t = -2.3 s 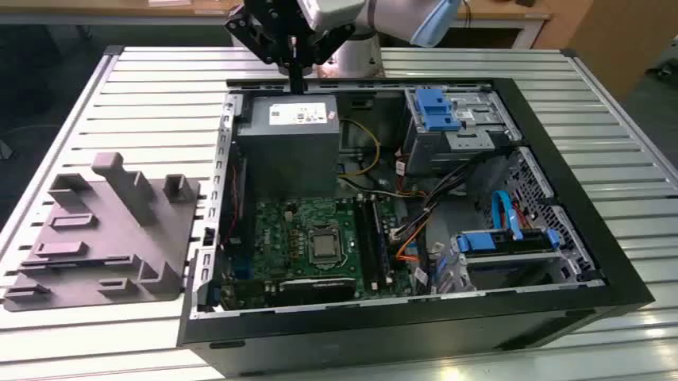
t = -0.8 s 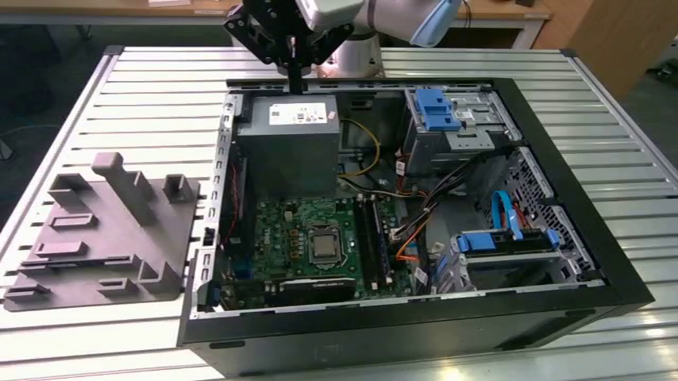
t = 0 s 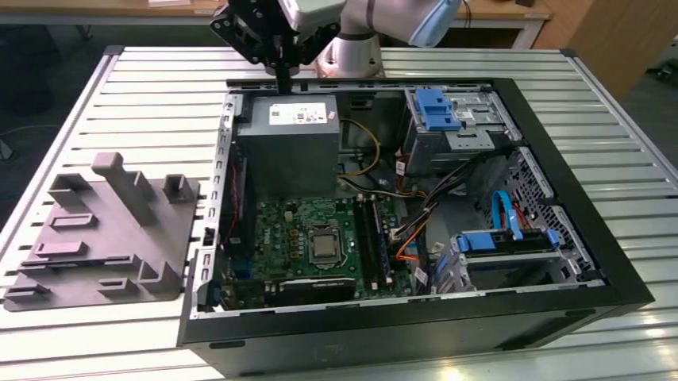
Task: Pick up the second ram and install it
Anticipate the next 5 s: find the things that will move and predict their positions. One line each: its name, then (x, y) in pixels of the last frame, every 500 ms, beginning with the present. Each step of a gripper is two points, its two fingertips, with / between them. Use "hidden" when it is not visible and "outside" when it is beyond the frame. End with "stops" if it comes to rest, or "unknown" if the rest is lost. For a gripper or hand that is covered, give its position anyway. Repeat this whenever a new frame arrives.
gripper: (286, 98)/(286, 98) (278, 98)/(278, 98) (270, 99)/(270, 99) (263, 99)/(263, 99) (253, 99)/(253, 99) (242, 100)/(241, 100) (230, 100)/(230, 100) (217, 101)/(217, 101) (200, 102)/(200, 102) (182, 102)/(182, 102) (167, 103)/(167, 103)

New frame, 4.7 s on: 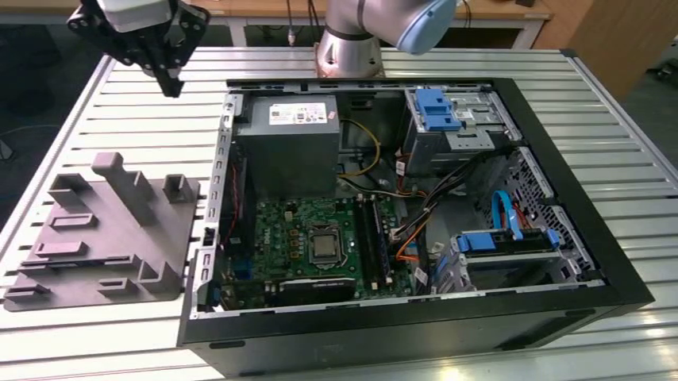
gripper: (175, 103)/(175, 103) (161, 104)/(161, 104) (146, 105)/(146, 105) (129, 106)/(129, 106) (111, 107)/(110, 107) (91, 109)/(91, 109) (83, 111)/(83, 111) (80, 117)/(80, 117) (78, 121)/(78, 121) (77, 122)/(76, 122) (69, 125)/(69, 125)

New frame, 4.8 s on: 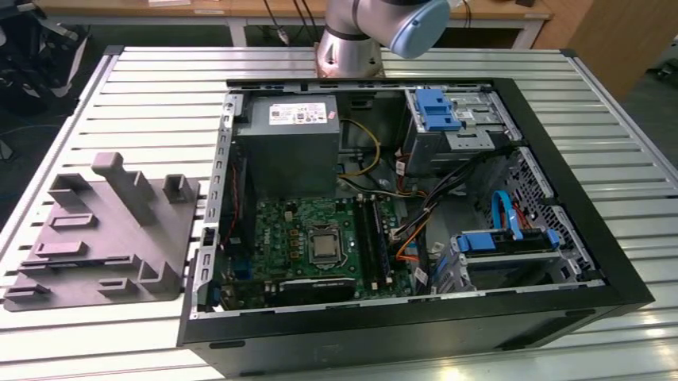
gripper: (72, 124)/(72, 124) (66, 129)/(66, 129) (62, 135)/(62, 135) (56, 141)/(56, 141) (51, 149)/(51, 149) (47, 155)/(47, 155) (41, 162)/(41, 162) (37, 169)/(37, 169) (34, 175)/(34, 175) stops

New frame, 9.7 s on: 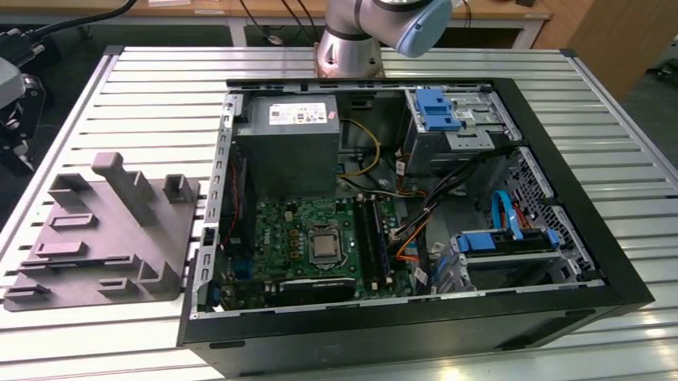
gripper: (32, 185)/(32, 185) (33, 186)/(32, 186) (33, 187)/(33, 187) (33, 188)/(33, 188) (33, 189)/(33, 189) (33, 190)/(33, 190) (34, 191)/(33, 191) (34, 193)/(34, 193) (36, 195)/(36, 196) stops

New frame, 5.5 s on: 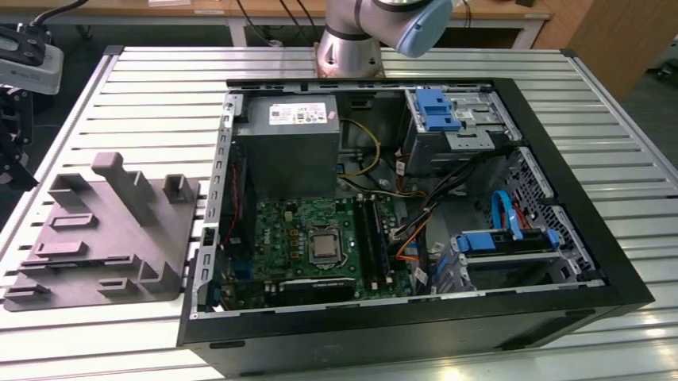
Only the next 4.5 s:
gripper: (33, 199)/(33, 200) (33, 201)/(33, 201) (36, 205)/(36, 205) (37, 208)/(37, 208) (39, 209)/(39, 209) (41, 211)/(41, 211) (42, 214)/(42, 214) (38, 219)/(38, 219) stops

